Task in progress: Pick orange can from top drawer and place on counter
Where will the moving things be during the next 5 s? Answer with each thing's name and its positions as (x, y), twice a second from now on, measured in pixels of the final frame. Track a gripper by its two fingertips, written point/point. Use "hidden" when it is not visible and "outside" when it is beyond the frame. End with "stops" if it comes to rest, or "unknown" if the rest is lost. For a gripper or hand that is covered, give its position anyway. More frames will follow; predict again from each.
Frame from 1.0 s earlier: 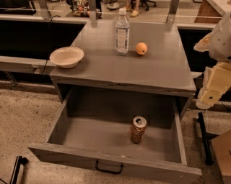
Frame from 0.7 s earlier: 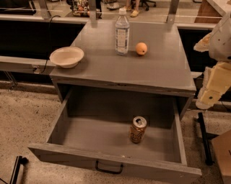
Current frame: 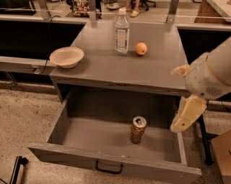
orange can: (138, 130) (138, 130) (138, 130) (138, 130) (138, 130) (138, 130) (138, 130) (138, 124) (141, 115) (157, 97) (172, 80)
robot gripper: (174, 129)/(171, 73) (163, 135)/(163, 82) (152, 140)/(154, 92) (143, 144)/(149, 99) (134, 148)/(143, 106) (134, 144)/(144, 111) (131, 132)/(138, 116) (131, 126)/(139, 112) (136, 118)/(143, 103) (151, 99)/(157, 83) (166, 80)/(172, 64)

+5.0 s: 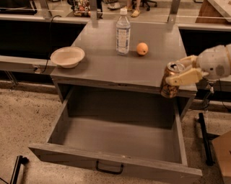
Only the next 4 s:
orange can: (172, 80) (176, 68) (177, 60) (169, 61) (167, 63) (167, 65) (166, 69) (165, 69) (164, 69)
robot gripper: (166, 80)/(172, 64) (171, 65)/(176, 53) (171, 56)/(176, 46) (161, 58)/(167, 48) (159, 60)/(165, 50) (157, 61)/(165, 51) (153, 64)/(165, 53) (154, 62)/(171, 45) (156, 60)/(176, 36)

